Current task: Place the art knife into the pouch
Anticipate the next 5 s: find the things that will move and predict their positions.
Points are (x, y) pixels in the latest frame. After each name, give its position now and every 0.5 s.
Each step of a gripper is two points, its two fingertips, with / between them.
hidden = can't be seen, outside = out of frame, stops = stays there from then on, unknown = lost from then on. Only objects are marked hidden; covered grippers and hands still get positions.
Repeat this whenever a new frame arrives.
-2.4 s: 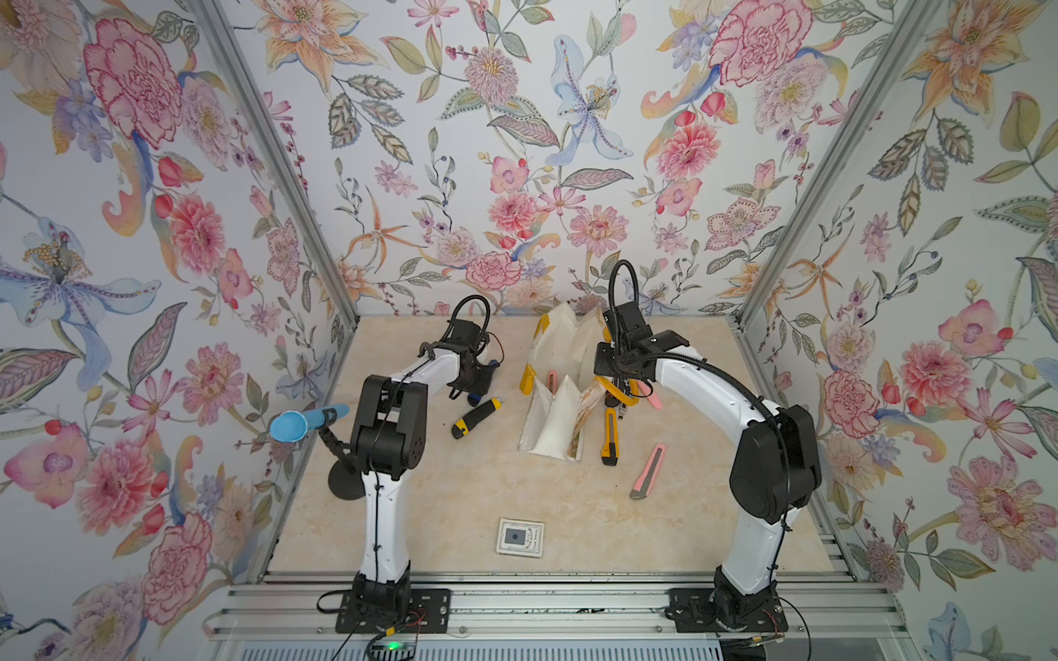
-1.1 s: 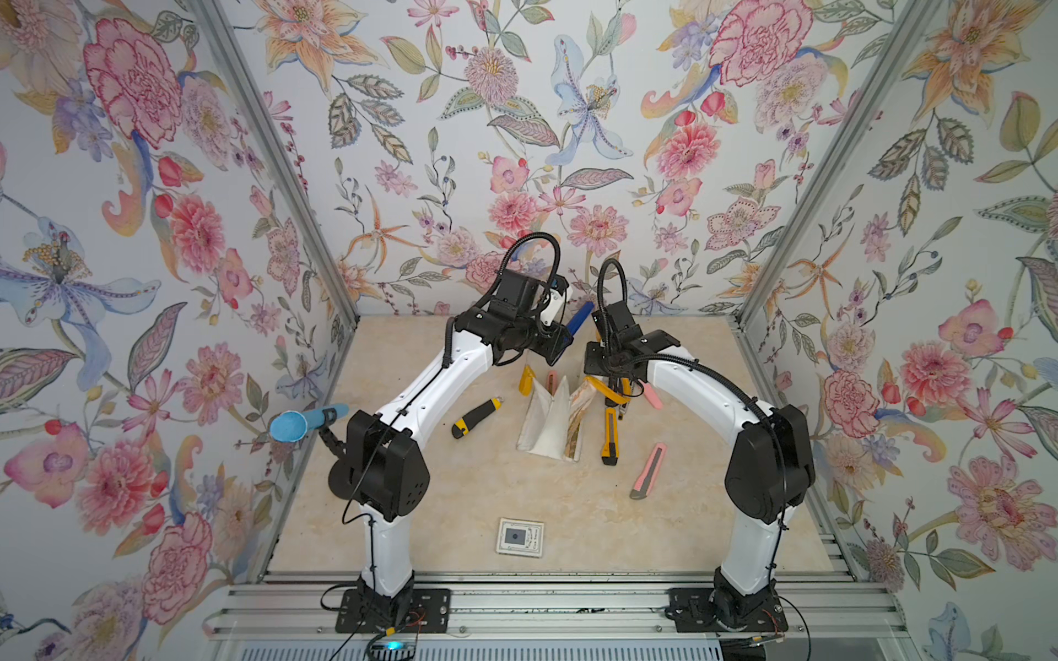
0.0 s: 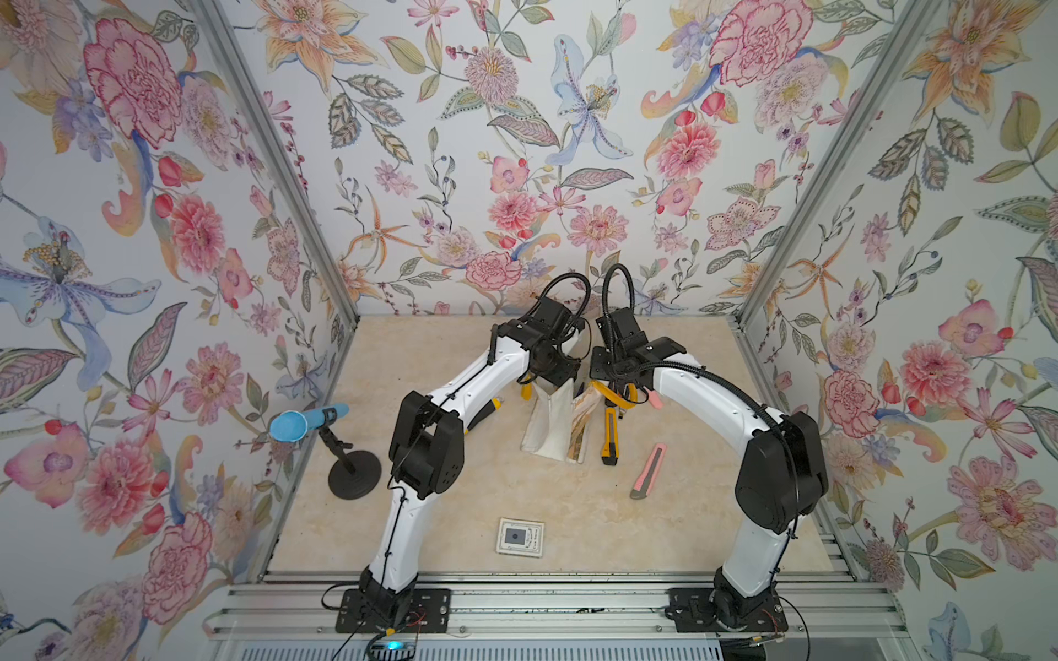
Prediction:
black art knife with yellow ends: (476, 416) (476, 416) (476, 416) (476, 416) (476, 417) (478, 418) (487, 400) (503, 354) (523, 341) (545, 351) (567, 360)
robot's left gripper: (557, 370)/(575, 380) (533, 321)/(562, 334) (464, 373)/(497, 387) (461, 399)/(493, 411) (466, 415)/(495, 424) (473, 411)/(492, 417) (483, 408)/(494, 412) (494, 359)/(506, 363) (534, 299)/(547, 305) (578, 313)/(590, 320) (576, 346)/(587, 352)

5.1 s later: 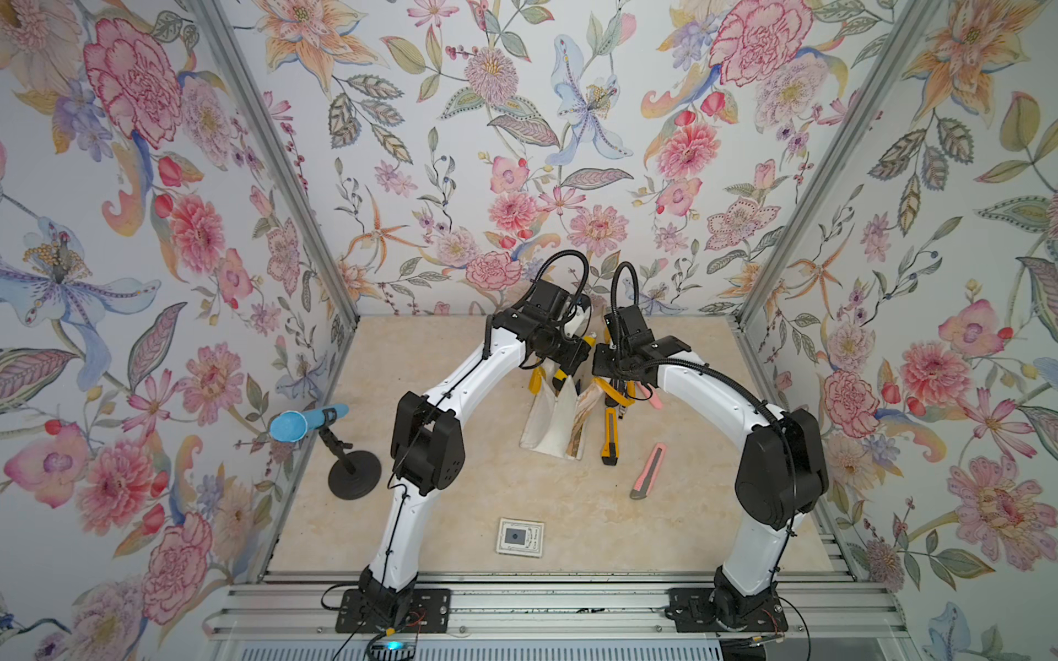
white fabric pouch with yellow handles: (565, 380) (565, 380) (565, 380) (565, 380) (565, 380) (564, 379) (562, 377) (555, 373) (551, 376) (546, 382) (542, 386)
robot's left gripper: (576, 351)/(586, 357) (572, 355)/(584, 361) (566, 347)/(588, 358) (545, 305)/(572, 318) (534, 335)/(560, 348) (544, 353)/(557, 360) (526, 349)/(527, 349) (494, 337)/(495, 337) (498, 364)/(498, 364) stops
robot's right gripper: (602, 364)/(603, 364) (603, 364)/(605, 364) (603, 364)/(604, 364) (603, 364)/(604, 364) (603, 364)/(605, 364) (602, 363)/(603, 363) (606, 360)/(607, 360) (614, 355)/(615, 355) (590, 341)/(609, 343) (637, 331)/(664, 341) (645, 368)/(669, 374)

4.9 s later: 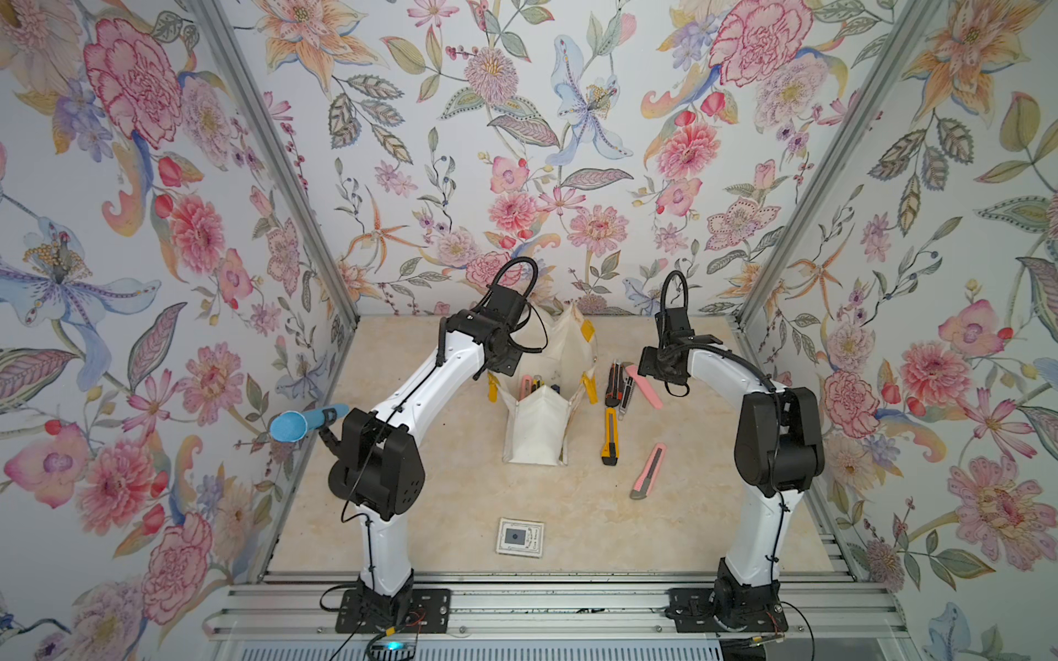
pink art knife: (643, 387) (643, 387) (644, 387) (640, 387) (645, 387) (621, 323) (567, 333) (551, 363) (550, 375) (552, 382) hidden
robot's left gripper: (497, 358)/(498, 359) (502, 347)/(503, 347) (506, 342)/(507, 342) (505, 344)/(507, 344) (507, 346)/(508, 347) (512, 347)/(513, 348) stops
robot's right gripper: (644, 367)/(668, 373) (633, 362)/(655, 368) (625, 370)/(647, 373) (631, 372)/(643, 373) (637, 369)/(650, 370) (627, 293)/(642, 295) (553, 300)/(567, 301) (541, 351)/(553, 352) (537, 358)/(551, 360) (532, 340)/(554, 342) (607, 291)/(635, 298)

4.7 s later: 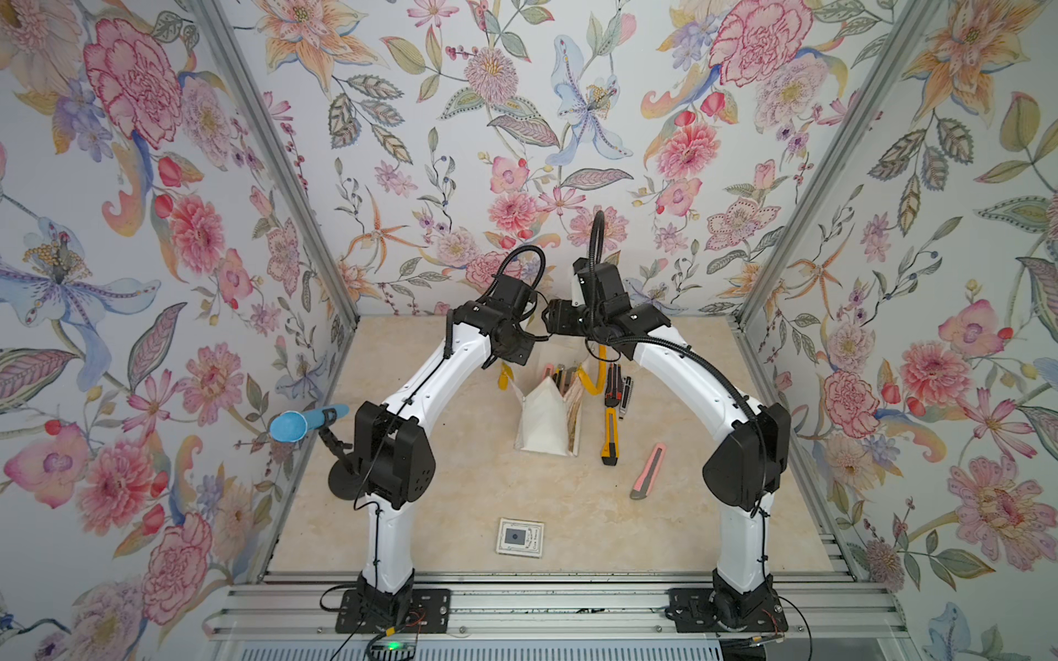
pink art knife with grey end: (646, 471) (646, 471) (646, 471) (646, 471) (643, 469) (639, 404) (634, 339) (588, 331) (558, 362) (548, 384) (547, 385)
robot's left gripper: (516, 349)/(517, 349) (521, 348)/(522, 349) (523, 353)/(524, 354) (523, 354)/(524, 354) (523, 355)/(524, 355) (523, 355)/(524, 355) (530, 355)/(530, 355) stops
robot's right gripper: (544, 313)/(569, 315) (621, 355)/(649, 364) (635, 447)/(664, 462) (638, 469)/(665, 484) (642, 466)/(653, 472) (640, 431)/(651, 437) (642, 332)/(652, 338) (572, 316)/(582, 321) (563, 350)/(575, 354) (561, 345)/(577, 350) (607, 299)/(636, 310)

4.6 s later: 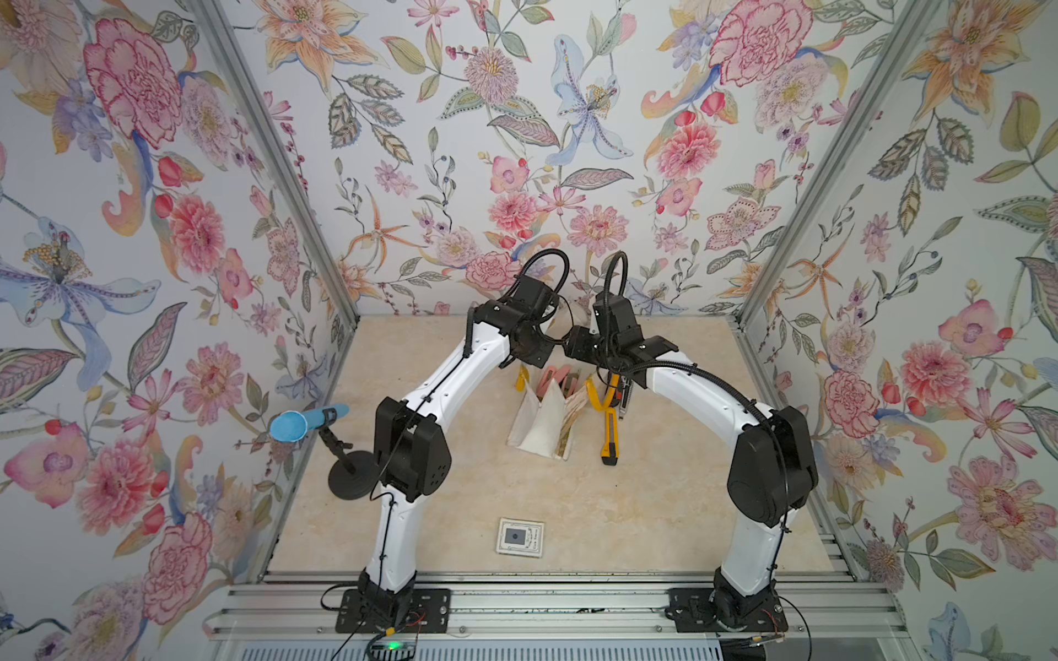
robot's right gripper: (562, 340)/(580, 345) (626, 296)/(656, 310) (658, 337)/(688, 357) (641, 382)/(669, 397) (630, 381)/(658, 394) (624, 373)/(652, 385) (612, 375)/(639, 386) (609, 376)/(636, 385) (619, 377)/(645, 389) (626, 390)/(652, 404) (626, 390)/(651, 404)

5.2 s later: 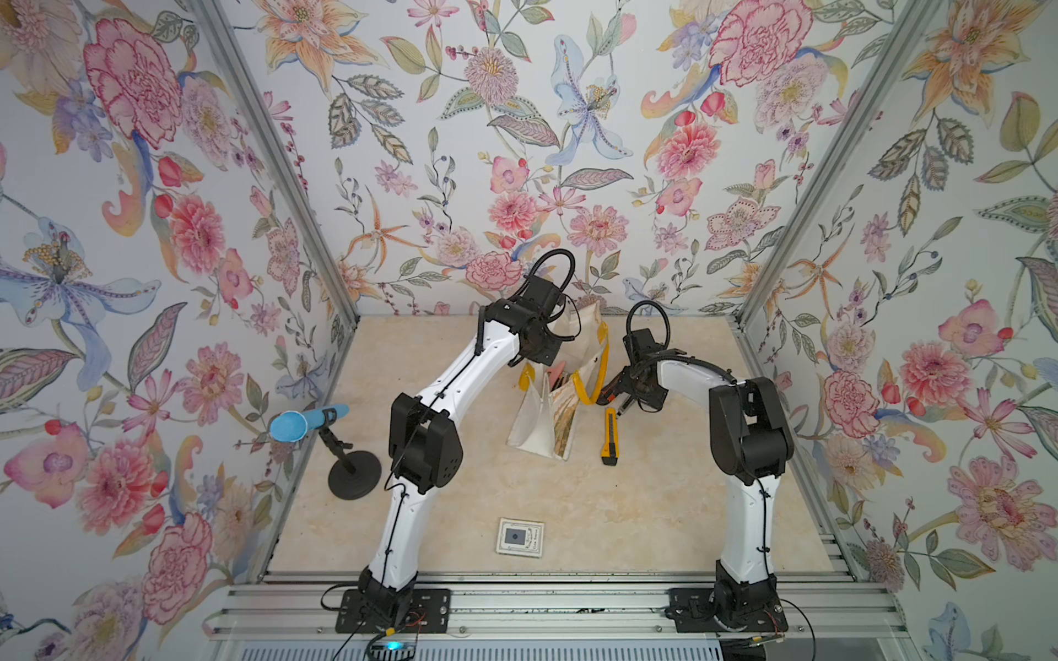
slim black and silver art knife: (630, 400) (630, 400) (631, 401) (628, 381) (622, 335) (583, 342) (570, 359) (570, 368) (564, 377) stops
robot's right gripper: (624, 389)/(650, 401) (627, 392)/(649, 401) (633, 392)/(641, 396) (640, 373)/(648, 377) (623, 318)/(632, 322) (586, 309)/(595, 312) (569, 343)/(578, 346) (569, 346)/(586, 351) (578, 329)/(604, 338) (619, 323)/(646, 338) (604, 407)/(631, 416)

